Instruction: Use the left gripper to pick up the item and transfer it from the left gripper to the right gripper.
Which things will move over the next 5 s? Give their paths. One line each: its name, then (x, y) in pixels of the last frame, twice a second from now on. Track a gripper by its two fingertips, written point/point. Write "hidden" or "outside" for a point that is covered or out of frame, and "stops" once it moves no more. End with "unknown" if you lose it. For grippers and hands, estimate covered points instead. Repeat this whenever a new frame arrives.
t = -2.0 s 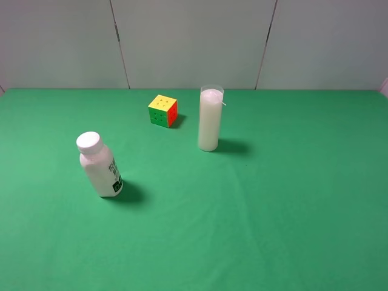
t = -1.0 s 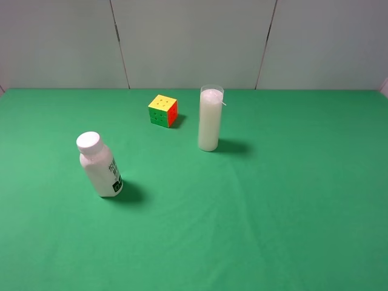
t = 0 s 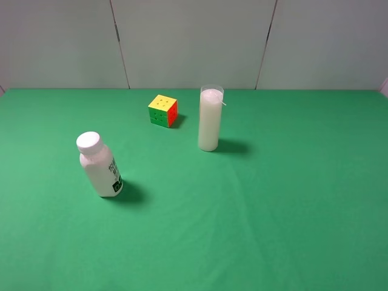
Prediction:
white milk bottle: (101, 165) (101, 165) (101, 165) (101, 165) (101, 165) (101, 165) (101, 165) (101, 165) (102, 165) (100, 158) (94, 140)
left gripper: outside outside (7, 134)/(29, 133) (25, 149)/(73, 149) (45, 159)/(106, 159) (68, 163)/(124, 163) (70, 165)/(124, 167) (77, 165)/(118, 166) (82, 163)/(116, 164) (80, 156)/(114, 156) (73, 136)/(109, 136)

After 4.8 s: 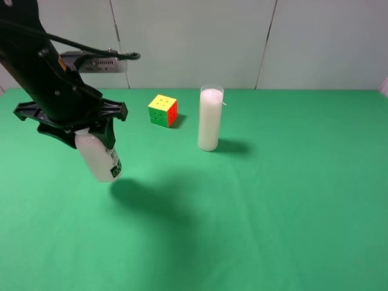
white milk bottle: (97, 150) (90, 124) (113, 97) (154, 110) (197, 113) (239, 114) (261, 119) (268, 124) (272, 126) stops
left gripper: (76, 146)/(112, 146) (69, 121)/(107, 119) (91, 96)/(129, 87) (132, 109)/(167, 99) (175, 113)/(210, 100) (216, 114)/(252, 99) (236, 119)/(273, 104) (242, 123)/(281, 110) (245, 125)/(286, 112) stops
right gripper: outside outside outside outside outside (370, 167)/(387, 126) (356, 162)/(380, 122) (329, 154)/(367, 113) (304, 150)/(345, 111) (279, 149)/(317, 113) (266, 153)/(300, 117)

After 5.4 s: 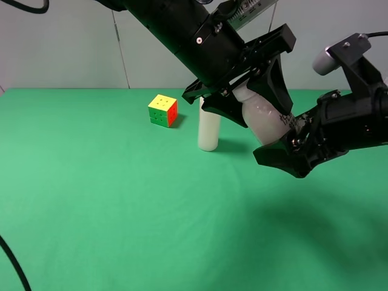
left gripper: (247, 125)/(288, 112) (250, 120)/(290, 106) (251, 119)/(291, 106) (245, 119)/(306, 97) (239, 123)/(307, 100) (183, 88)/(247, 73) (102, 66)/(168, 66) (30, 77)/(92, 86) (0, 115)/(52, 122) outside outside
right gripper: (256, 157)/(287, 119) (260, 151)/(279, 129) (261, 151)/(279, 129) (264, 153)/(281, 132) stops

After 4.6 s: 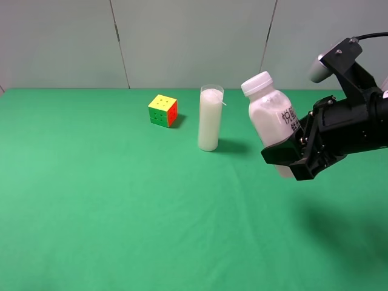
white milk bottle: (276, 126) (277, 126) (278, 127) (280, 128) (283, 127) (288, 128) (295, 150) (298, 157) (301, 159) (304, 160) (308, 162)
right gripper: (263, 156)/(281, 134) (263, 156)/(281, 134) (264, 157)/(282, 135) (266, 157)/(284, 136) (267, 156)/(287, 136) (270, 154)/(291, 137) (282, 173)/(304, 157) (287, 178)/(311, 164) (291, 177)/(315, 164) (295, 176)/(319, 162) (299, 174)/(322, 160)

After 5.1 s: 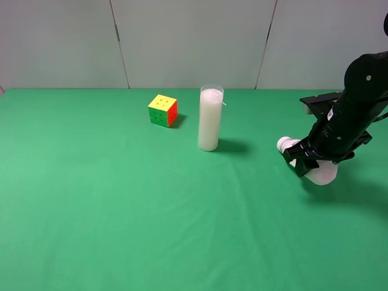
white milk bottle: (309, 162) (306, 169) stops
right gripper: (299, 174)/(323, 160) (288, 174)/(331, 164) (289, 173)/(333, 163) (304, 167)/(347, 157) (341, 160)/(371, 152) (367, 155)/(387, 149) outside outside outside outside outside

